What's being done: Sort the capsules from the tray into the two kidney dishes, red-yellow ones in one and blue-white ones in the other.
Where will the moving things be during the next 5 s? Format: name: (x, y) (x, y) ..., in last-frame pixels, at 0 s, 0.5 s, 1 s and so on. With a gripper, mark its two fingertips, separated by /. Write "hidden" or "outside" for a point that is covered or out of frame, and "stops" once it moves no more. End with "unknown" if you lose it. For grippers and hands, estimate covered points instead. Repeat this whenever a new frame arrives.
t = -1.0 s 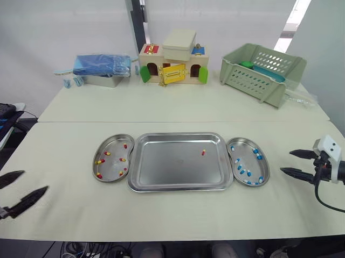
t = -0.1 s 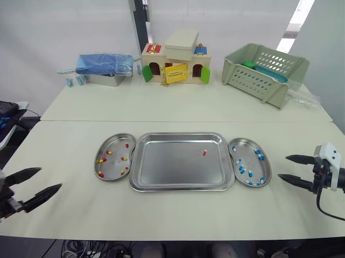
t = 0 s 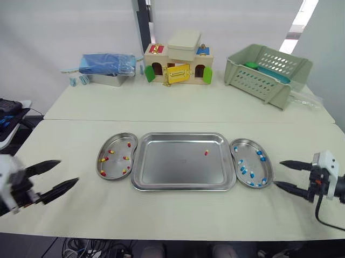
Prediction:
left gripper: (79, 178)/(61, 160) (165, 167)/(157, 144) (197, 155)/(184, 138) (211, 153)/(197, 140) (214, 158)/(201, 144) (213, 157)/(201, 146) (208, 153)/(205, 151) (205, 150)/(203, 148) (187, 141)/(185, 140) (144, 139)/(141, 137) (138, 143)/(127, 140)
right gripper: (273, 182)/(279, 162) (245, 206)/(256, 183) (238, 216)/(251, 192) (238, 218)/(252, 194) (237, 221)/(251, 197) (236, 220)/(251, 197) (235, 219)/(250, 197) (234, 219)/(249, 197) (234, 219)/(247, 194) (232, 222)/(239, 192) (232, 222)/(238, 192)

